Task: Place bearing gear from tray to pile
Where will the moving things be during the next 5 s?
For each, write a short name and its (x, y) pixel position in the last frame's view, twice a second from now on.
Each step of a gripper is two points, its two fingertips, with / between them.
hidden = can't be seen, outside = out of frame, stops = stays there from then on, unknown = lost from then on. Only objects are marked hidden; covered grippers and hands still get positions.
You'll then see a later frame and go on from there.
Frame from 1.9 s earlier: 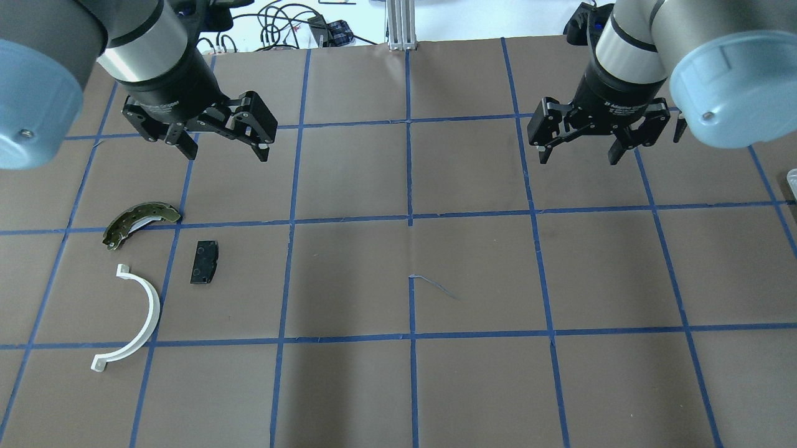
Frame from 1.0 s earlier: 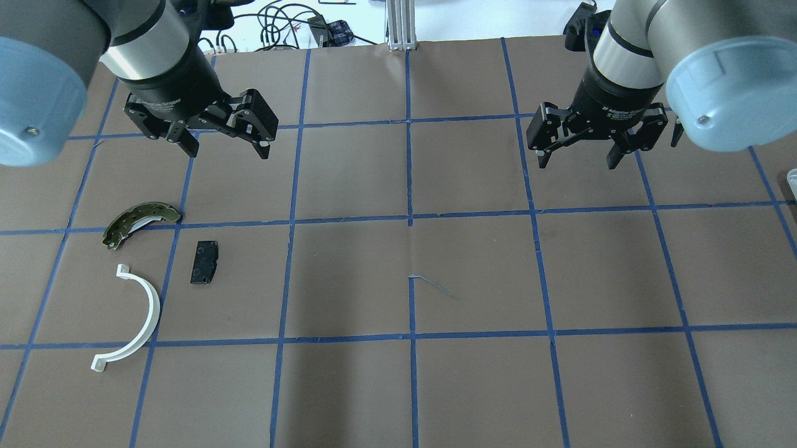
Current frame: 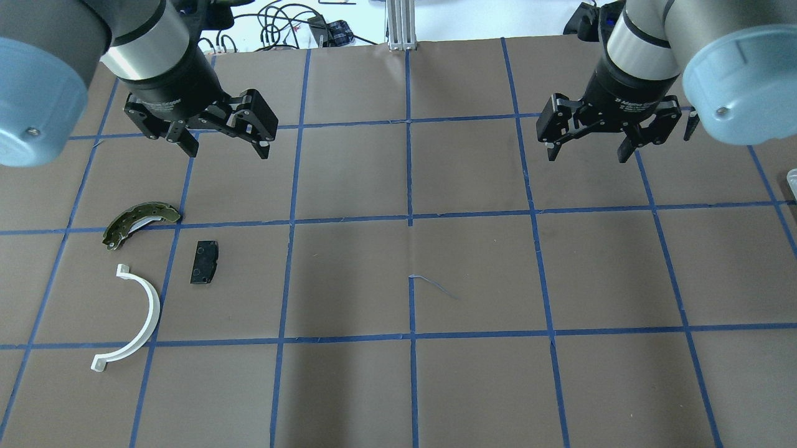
robot's right gripper: (553, 156)/(617, 158) (561, 163)/(625, 165) (615, 156)/(680, 163) (709, 166)/(777, 172) (772, 188)/outside outside outside outside outside outside outside

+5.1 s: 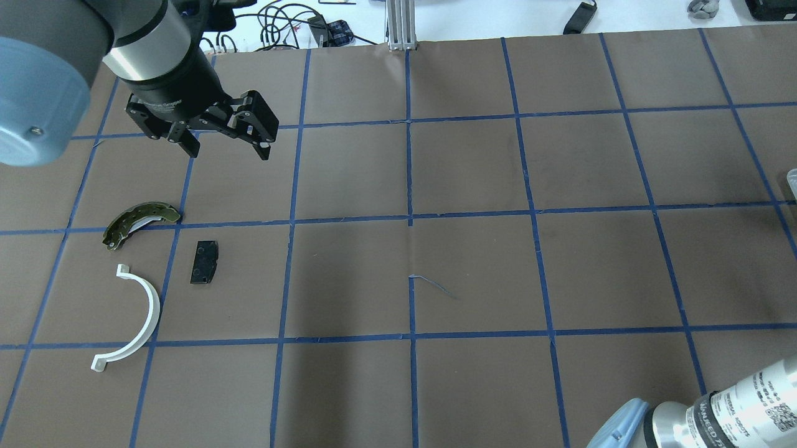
small black bearing gear: hidden hidden hidden hidden hidden hidden (692, 168) (604, 189) (469, 220) (395, 244) (394, 250)
robot's right gripper: outside outside outside outside outside outside (739, 171)/(751, 169) (584, 174)/(597, 174) (451, 216)/(463, 217) (389, 244)/(400, 246) (377, 244)/(406, 249)

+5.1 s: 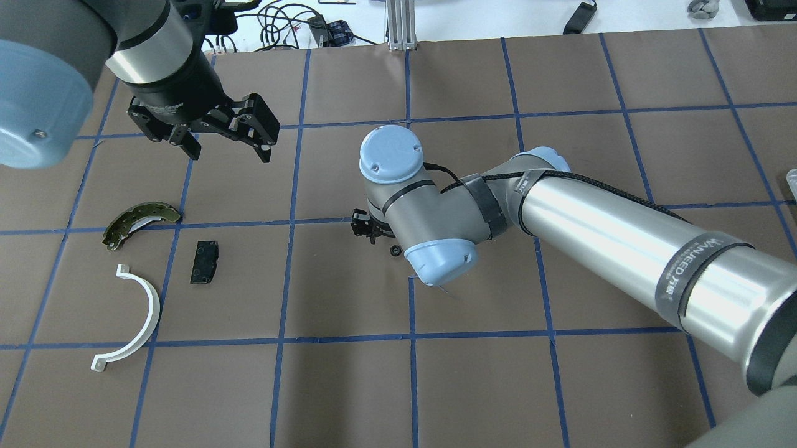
small black bearing gear: (395, 251) (395, 251) (395, 251) (395, 251) (395, 251) (395, 251) (395, 251) (391, 250) (351, 236) (311, 222) (233, 227)
robot's left gripper: (202, 155)/(266, 157) (230, 184)/(287, 184) (301, 220)/(351, 218) (358, 239)/(403, 236) (368, 244)/(411, 242) (371, 249)/(410, 247) (381, 251)/(404, 250) (386, 251)/(400, 250) (373, 233)/(384, 232) (312, 219)/(324, 220) (221, 221)/(233, 222)
robot's right gripper: (378, 239)/(413, 244) (453, 187)/(501, 188) (582, 160)/(634, 163) (721, 150)/(776, 162) outside outside outside outside outside outside outside

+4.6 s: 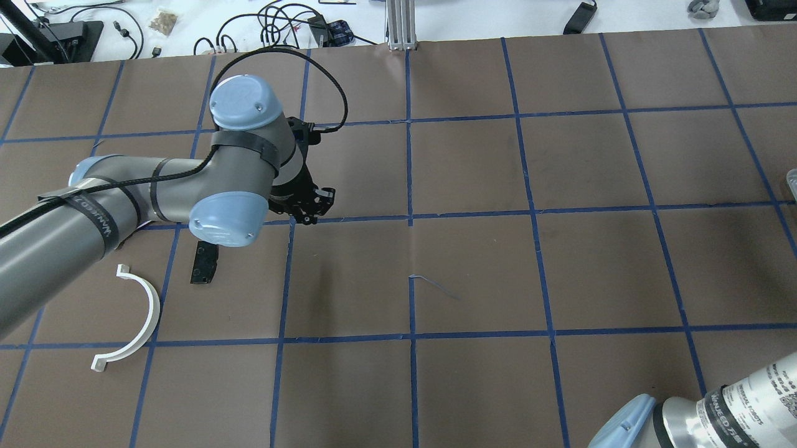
small black bearing gear: (306, 220) (224, 228) (172, 234) (175, 238) (179, 242) stops
small black bearing gear: hidden hidden hidden hidden (743, 162) (669, 175) (567, 200) (492, 226) (417, 253) (376, 268) (376, 268)
robot's left gripper: (304, 219)/(316, 219) (211, 223)/(223, 223) (163, 231)/(174, 232) (171, 238)/(181, 239) (169, 239)/(184, 241) (155, 226)/(195, 230) (152, 195)/(198, 196) (134, 182)/(192, 179) (157, 201)/(219, 196) (189, 198)/(251, 193) (229, 216)/(290, 211)
robot's right gripper: outside outside outside outside (793, 183)/outside (665, 166)/(679, 167) (531, 202)/(544, 205) (417, 246)/(428, 251) (377, 267)/(387, 272) (379, 236)/(410, 248) (442, 185)/(488, 189)

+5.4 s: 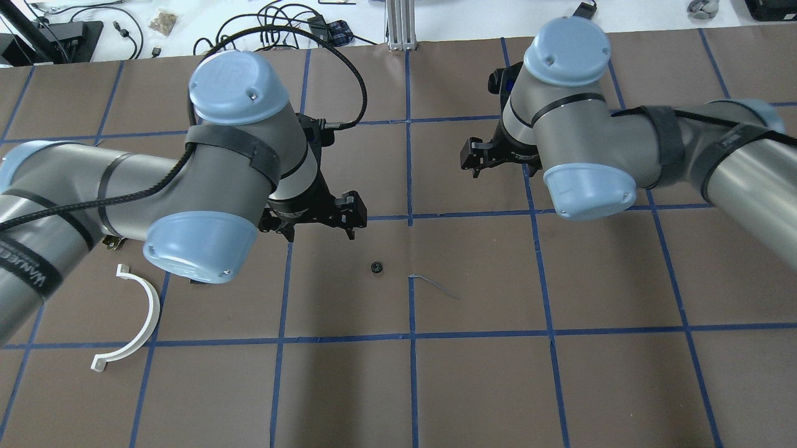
small black bearing gear: (376, 268) (376, 268) (376, 268) (376, 268) (376, 268) (370, 265) (337, 255) (260, 246) (221, 257) (183, 267) (169, 272)
robot's left gripper: (294, 236)/(349, 234) (327, 261)/(377, 262) (340, 265)/(386, 266) (350, 271)/(395, 271) (363, 269)/(397, 269) (375, 266)/(386, 266) (336, 255)/(348, 256) (250, 247)/(262, 247) (184, 265)/(195, 265) (163, 269)/(175, 269) (163, 273)/(181, 272)
robot's right gripper: (476, 173)/(527, 172) (502, 154)/(561, 147) (504, 136)/(564, 126) (527, 112)/(593, 102) (542, 118)/(608, 108) (540, 118)/(606, 110) (540, 115)/(605, 109) (543, 124)/(607, 120) (541, 132)/(605, 129) (540, 128)/(604, 124) (540, 126)/(604, 123)

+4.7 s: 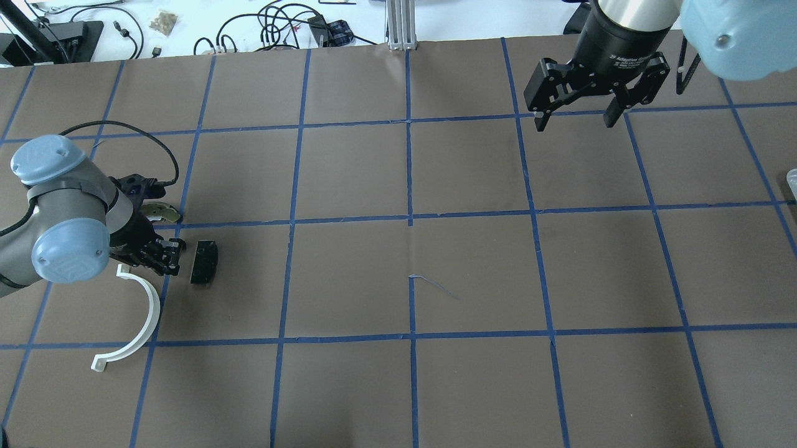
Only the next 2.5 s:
robot's left gripper: (165, 272)/(176, 271) (154, 270)/(186, 269) (137, 230)/(184, 230) (140, 164)/(196, 163) (182, 158)/(246, 156) (190, 160)/(255, 157)

